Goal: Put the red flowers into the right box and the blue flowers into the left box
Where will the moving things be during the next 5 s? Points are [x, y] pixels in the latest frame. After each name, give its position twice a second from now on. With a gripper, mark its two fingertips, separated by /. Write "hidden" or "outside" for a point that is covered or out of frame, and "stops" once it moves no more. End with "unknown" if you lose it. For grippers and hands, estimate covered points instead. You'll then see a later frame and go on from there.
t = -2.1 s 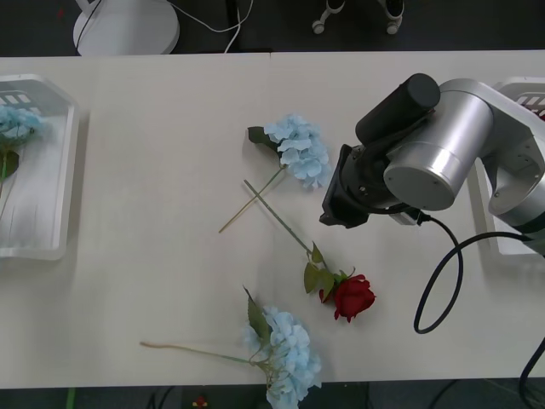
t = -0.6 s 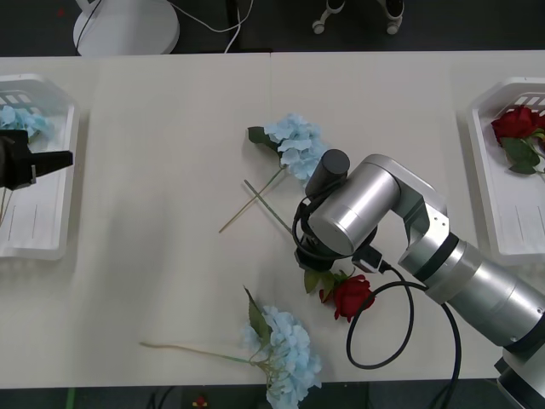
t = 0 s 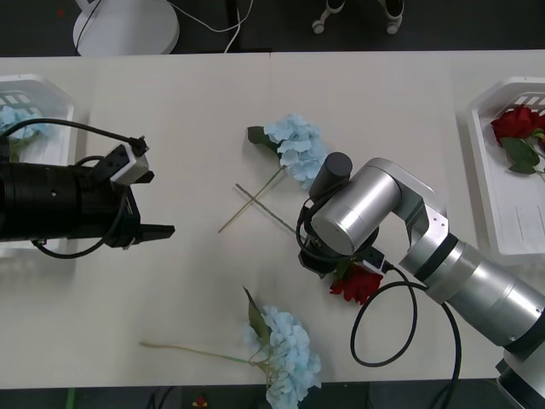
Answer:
red rose: [329, 259] [332, 251] [346, 232] [376, 173] [446, 108] [519, 85] hidden hidden hidden hidden hidden
blue hydrangea: [264, 352] [264, 352] [264, 352] [264, 352] [264, 352] [264, 352] [264, 352] [264, 352] [263, 349] [255, 277] [162, 189]
white plastic basket: [513, 170] [513, 170] [513, 170] [513, 170] [513, 170] [513, 170] [513, 170] [516, 180] stops
robot's left gripper: [171, 229]/[153, 181] [132, 320]/[135, 258] [108, 340]/[113, 279] [150, 382]/[160, 320] [181, 383]/[196, 325] [215, 402]/[234, 346] [236, 388]/[241, 331] [243, 371]/[246, 340] [243, 353]/[243, 353] [247, 293]/[247, 292] [168, 178]/[167, 178]
robot's right gripper: [315, 247]/[313, 251] [315, 243]/[315, 244] [327, 230]/[327, 231] [354, 180]/[354, 180] [447, 110]/[448, 110] outside outside outside [496, 107]/[538, 108] [422, 86]/[459, 111] [403, 110]/[439, 138]

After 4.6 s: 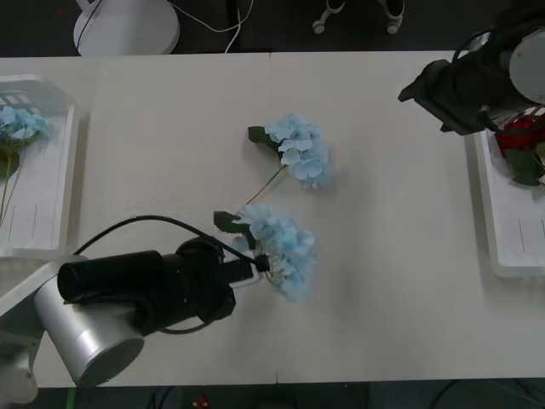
blue hydrangea: [254, 259] [140, 172] [26, 85] hidden hidden hidden hidden hidden hidden hidden hidden
robot's left gripper: [239, 269]/[239, 269] [145, 163]/[145, 163] [7, 129]/[7, 129] outside outside outside outside [8, 135]/outside [128, 142]/[81, 121] [227, 178]/[189, 155] [279, 187]/[244, 163]
robot's right gripper: [405, 96]/[441, 123] [402, 119]/[440, 140] [347, 135]/[382, 163] [279, 147]/[311, 177] [265, 145]/[296, 174] [260, 149]/[291, 179] [326, 156]/[365, 161] [379, 134]/[407, 117] [428, 135]/[433, 100] [427, 139]/[420, 91] [427, 141]/[420, 88]

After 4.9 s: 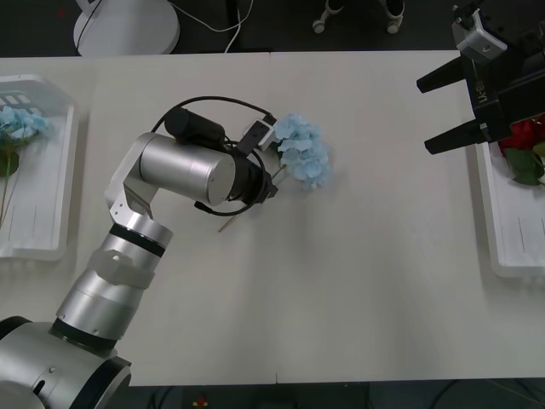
blue hydrangea: [287, 159] [287, 158] [287, 156] [287, 154] [225, 90] [124, 53] [23, 74] [4, 119] hidden hidden hidden
robot's left gripper: [273, 188]/[238, 164] [288, 189]/[255, 164] [279, 185]/[265, 173] [273, 172]/[273, 172] [240, 107]/[240, 107] [96, 70]/[96, 70] outside outside outside outside outside

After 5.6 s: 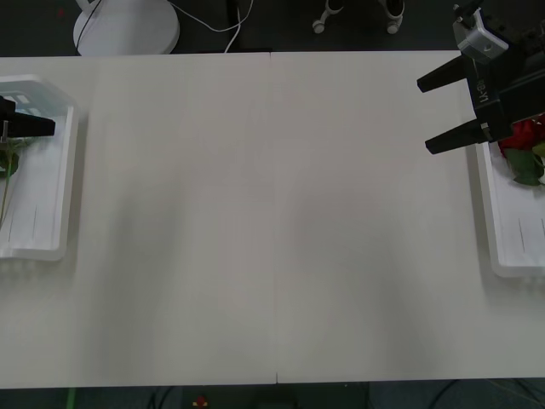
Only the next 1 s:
robot's left gripper: [51, 128]/[18, 109] [110, 149]/[95, 105] [162, 177]/[156, 125]

